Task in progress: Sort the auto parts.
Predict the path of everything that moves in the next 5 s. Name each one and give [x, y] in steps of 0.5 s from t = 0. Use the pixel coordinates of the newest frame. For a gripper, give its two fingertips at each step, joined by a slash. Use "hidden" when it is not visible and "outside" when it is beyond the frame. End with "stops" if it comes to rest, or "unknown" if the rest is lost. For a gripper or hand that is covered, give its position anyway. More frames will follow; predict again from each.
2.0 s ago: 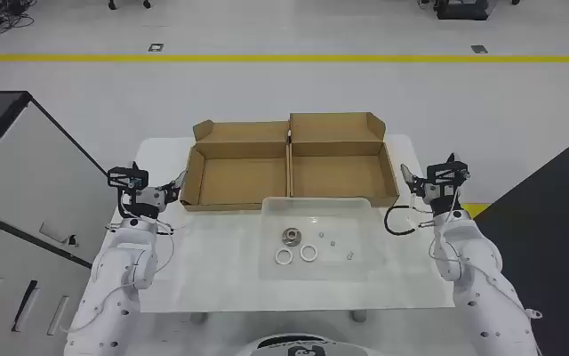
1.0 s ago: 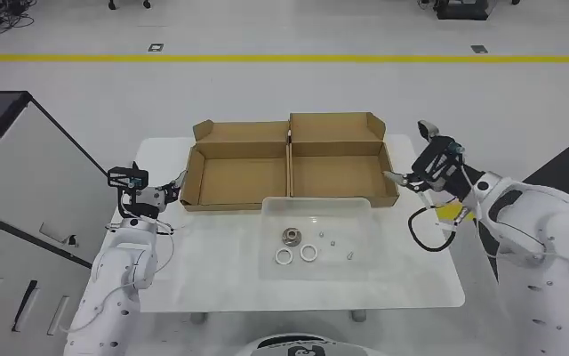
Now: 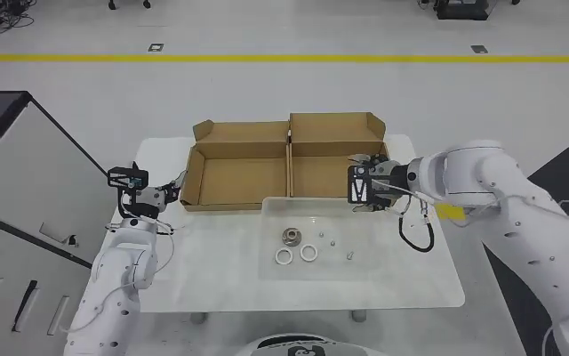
robot's right gripper: [356, 214]/[356, 153] [360, 247]/[353, 189] [361, 254]/[352, 200] [361, 254]/[352, 200] [361, 260]/[353, 206] [356, 258]/[349, 214] [355, 257]/[352, 232] [355, 262]/[352, 237] [353, 263]/[350, 238] [352, 261]/[350, 242] [347, 251]/[347, 250]

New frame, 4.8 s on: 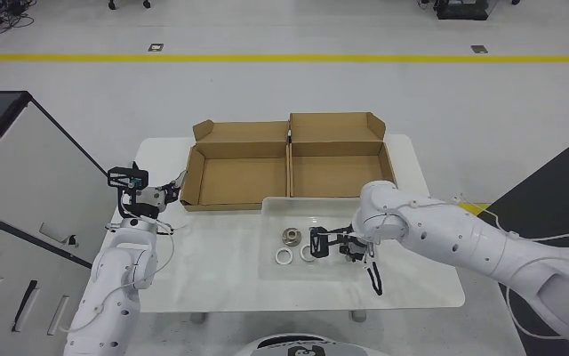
long silver bolt: [349, 256] [347, 246] [351, 237] [342, 229] [333, 220] [329, 219] [349, 213] [421, 196] [376, 193] [361, 201] [370, 198]
robot's right gripper: [349, 253]/[349, 253] [348, 240]/[348, 240] [352, 229]/[352, 229] [340, 217]/[340, 217] [330, 201]/[329, 200] [330, 216]/[329, 215] [345, 207]/[344, 206] [429, 183]/[427, 183] [370, 186]/[369, 186] [338, 202]/[337, 202] [424, 183]/[422, 183]

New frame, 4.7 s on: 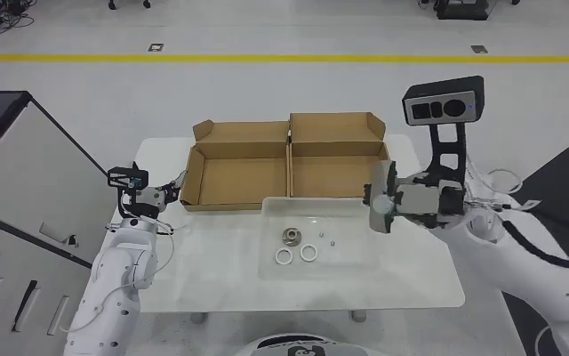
long silver bolt: [384, 204] [361, 195] [338, 186] [381, 179] [403, 171] [393, 155] [378, 129] hidden hidden hidden hidden
robot's right gripper: [374, 200]/[373, 200] [415, 179]/[413, 179] [337, 184]/[336, 184] [387, 177]/[385, 177] [393, 176]/[392, 176] [377, 152]/[375, 152] [384, 130]/[383, 130] [377, 120]/[377, 119] [369, 126]/[370, 126] [366, 153]/[367, 153] [367, 171]/[367, 171]

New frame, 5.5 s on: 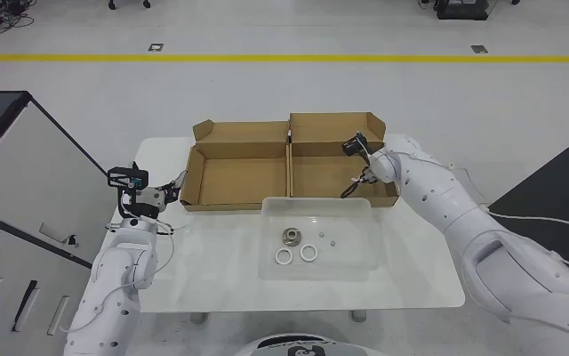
robot's right gripper: [368, 178]/[370, 177] [346, 174]/[382, 154] [338, 170]/[376, 142] [337, 218]/[366, 176] [335, 227]/[362, 184] [329, 244]/[350, 199] [327, 247]/[341, 215] [330, 251]/[340, 229] [331, 250]/[339, 233] [333, 246]/[338, 236] [334, 238]/[334, 237]

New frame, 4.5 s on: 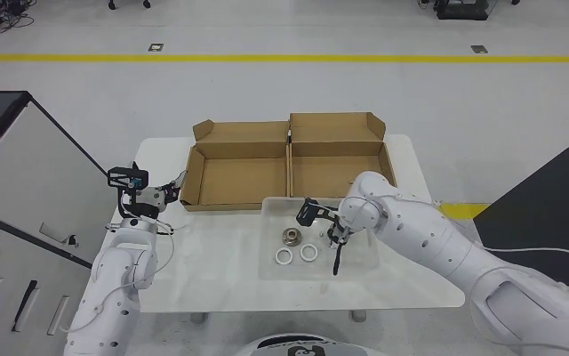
short silver bolt: hidden hidden [335, 225] [341, 214] [343, 206] [351, 170] [360, 155] [364, 141] [448, 131] [419, 123] [409, 117]
robot's right gripper: [333, 246]/[338, 236] [334, 238]/[334, 237] [340, 222]/[340, 222] [346, 209]/[347, 208] [346, 206]/[346, 206] [353, 171]/[353, 171] [363, 155]/[362, 155] [359, 141]/[358, 141] [427, 140]/[426, 140] [416, 129]/[415, 129] [422, 121]/[421, 121]

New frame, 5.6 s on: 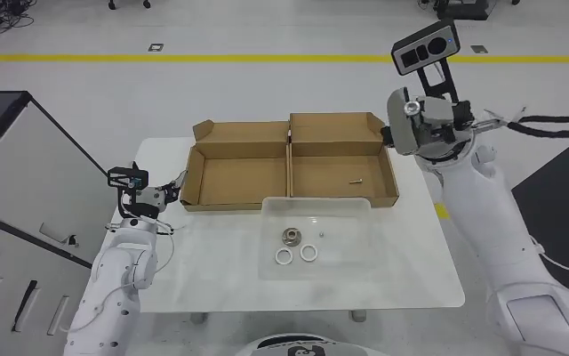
short silver bolt: [413, 109] [426, 113] [452, 103] [438, 102] [405, 109] [375, 132] hidden hidden hidden hidden [353, 186]
robot's right gripper: [401, 116]/[400, 117] [412, 122]/[411, 122] [436, 113]/[434, 113] [436, 113]/[434, 113] [402, 113]/[401, 114] [378, 135]/[378, 135] [369, 148]/[370, 148] [358, 165]/[358, 165] [359, 178]/[359, 178] [358, 180]/[359, 180] [345, 171]/[364, 169]

